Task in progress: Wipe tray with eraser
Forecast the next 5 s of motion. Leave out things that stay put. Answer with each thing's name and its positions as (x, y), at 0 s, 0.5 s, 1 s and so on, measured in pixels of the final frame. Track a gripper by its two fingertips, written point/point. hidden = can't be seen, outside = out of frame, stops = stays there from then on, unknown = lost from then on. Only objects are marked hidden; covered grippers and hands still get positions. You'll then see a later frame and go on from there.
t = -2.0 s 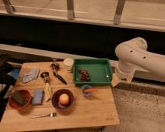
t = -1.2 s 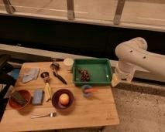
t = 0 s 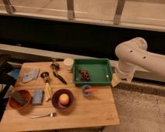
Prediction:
robot's right gripper: (114, 85)/(130, 81) (114, 85)/(130, 81) (104, 83)/(119, 77) (86, 80)/(100, 73) (87, 80)/(101, 73) (75, 81)/(89, 73) (54, 84)/(68, 76) (42, 86)/(58, 78) (38, 91)/(54, 82) (29, 96)/(46, 84) (6, 105)/(24, 92)

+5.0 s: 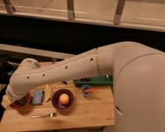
robot's right gripper: (6, 105)/(24, 92) (4, 105)/(22, 92) (11, 100)/(27, 87) (18, 96)/(33, 85) (19, 98)/(34, 87) (18, 98)/(33, 89) (11, 97)/(27, 88) (5, 101)/(21, 91) (6, 99)/(22, 90) (8, 100)/(23, 91) (9, 99)/(22, 90)

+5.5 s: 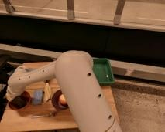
dark rectangular eraser: (19, 101) (22, 95) (32, 84) (50, 72) (59, 70) (60, 70) (64, 68) (80, 67) (91, 67) (94, 67) (103, 67)
robot's right gripper: (13, 97)/(17, 95) (16, 92)/(17, 92) (25, 80)/(26, 79) (45, 68)/(46, 67) (59, 65)/(60, 65) (57, 67)/(58, 66) (61, 64)/(62, 64) (79, 62)/(80, 62) (92, 62)/(93, 62) (92, 62)/(93, 62) (103, 62)/(104, 62)

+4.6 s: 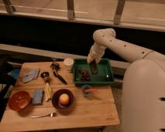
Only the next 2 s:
dark rectangular eraser: (94, 67) (105, 67) (103, 69) (100, 71) (98, 73)
robot's right gripper: (93, 62)/(94, 62) (106, 62)/(106, 62) (107, 63)/(107, 63) (100, 65)/(101, 65) (99, 68)/(100, 68)

